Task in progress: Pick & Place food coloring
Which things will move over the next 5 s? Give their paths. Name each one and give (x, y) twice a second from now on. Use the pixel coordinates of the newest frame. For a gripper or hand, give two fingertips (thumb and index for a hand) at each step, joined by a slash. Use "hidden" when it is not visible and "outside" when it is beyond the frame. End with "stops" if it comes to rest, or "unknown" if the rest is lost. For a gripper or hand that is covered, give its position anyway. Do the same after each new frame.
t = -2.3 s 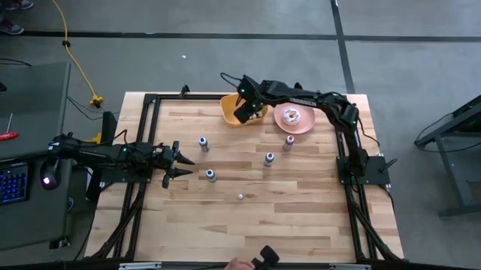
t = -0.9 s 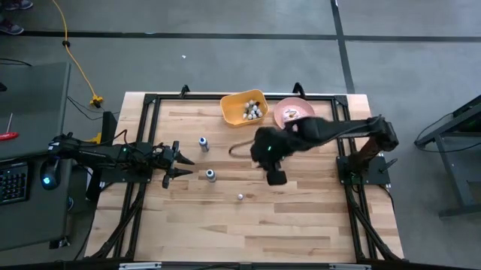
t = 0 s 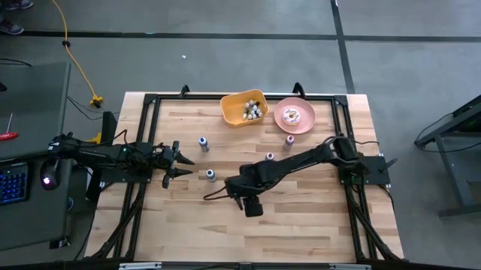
robot's right gripper: (247, 200)/(246, 191) (242, 200)/(242, 192) (241, 199)/(241, 191) (240, 199)/(240, 192) (240, 201)/(240, 194) (241, 200)/(241, 193) (241, 200)/(240, 192) (241, 199)/(241, 191) (241, 199)/(241, 193) (241, 198)/(241, 196) (239, 192)/(239, 189)

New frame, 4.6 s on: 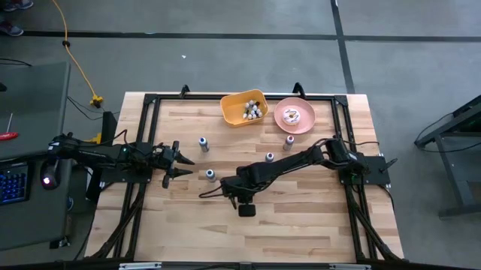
robot's right gripper: (241, 198)/(241, 196) (237, 185)/(238, 183) (237, 142)/(238, 140) (237, 111)/(238, 109) (234, 94)/(235, 93) (236, 104)/(238, 103) (239, 110)/(240, 109) (242, 112)/(244, 111) (247, 118)/(248, 116) stops

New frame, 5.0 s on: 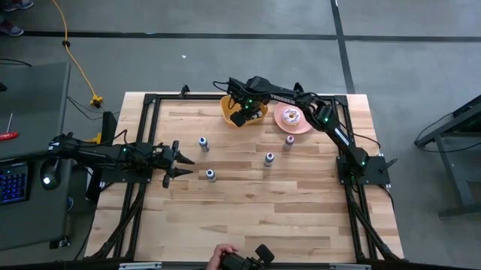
robot's right gripper: (247, 119)/(249, 117) (247, 119)/(249, 117) (247, 119)/(249, 117) (247, 119)/(249, 117) (246, 120)/(250, 116) (246, 112)/(251, 108) (270, 117)/(275, 111) (296, 134)/(302, 129) (299, 143)/(304, 139) (294, 149)/(298, 145) (292, 141)/(295, 135)

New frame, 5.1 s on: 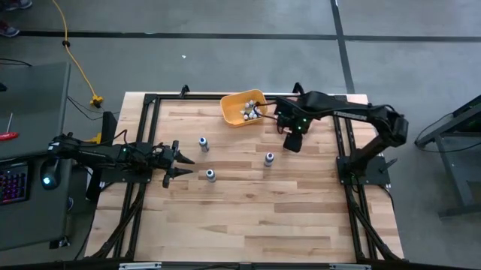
pink food coloring bottle: hidden (289, 143) (289, 143) (289, 143) (289, 143) hidden hidden hidden (288, 140) (285, 133) (272, 113)
robot's right gripper: (292, 140)/(295, 134) (291, 139)/(292, 128) (290, 143)/(290, 132) (290, 145)/(290, 134) (289, 144)/(290, 134) (290, 144)/(291, 135) (289, 144)/(290, 138) (289, 143)/(290, 139) (289, 141)/(291, 137) (290, 135)/(291, 131) (273, 116)/(275, 111)

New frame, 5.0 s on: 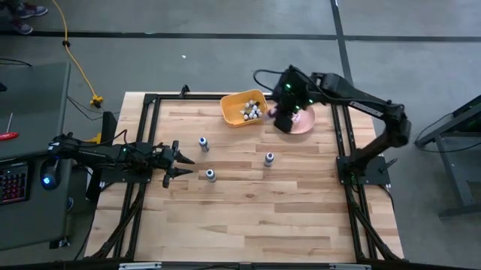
pink food coloring bottle: (272, 113) (238, 101) hidden hidden hidden hidden hidden hidden hidden (243, 104) (243, 104)
hand on the left: outside outside (227, 268)/(244, 265) (222, 268)/(240, 256) (224, 268)/(238, 253) (228, 268)/(237, 252) (232, 266)/(238, 250) (232, 266)/(238, 250) (231, 267)/(239, 252) (227, 268)/(244, 257) outside
robot's right gripper: (273, 116)/(275, 111) (243, 101)/(245, 96) (238, 102)/(241, 98) (235, 101)/(238, 98) (238, 100)/(242, 97) (240, 110)/(243, 106) (244, 107)/(247, 104) (243, 105)/(246, 102) (242, 105)/(247, 99) (241, 91)/(246, 85) (258, 102)/(262, 94)

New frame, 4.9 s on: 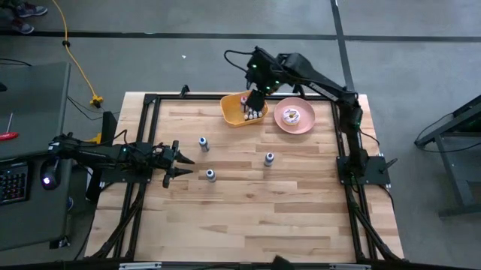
purple food coloring bottle: (269, 160) (269, 160) (269, 160) (269, 160) (269, 160) (269, 160) (269, 160) (269, 160) (266, 152) (262, 136) (250, 119)
robot's right gripper: (252, 97)/(257, 90) (284, 127)/(287, 117) (290, 151)/(292, 142) (284, 160)/(285, 151) (273, 160)/(273, 151) (269, 161)/(269, 153) (268, 162)/(268, 154) (268, 161)/(268, 156) (266, 156)/(266, 151) (265, 132)/(266, 127) (247, 119)/(249, 114)

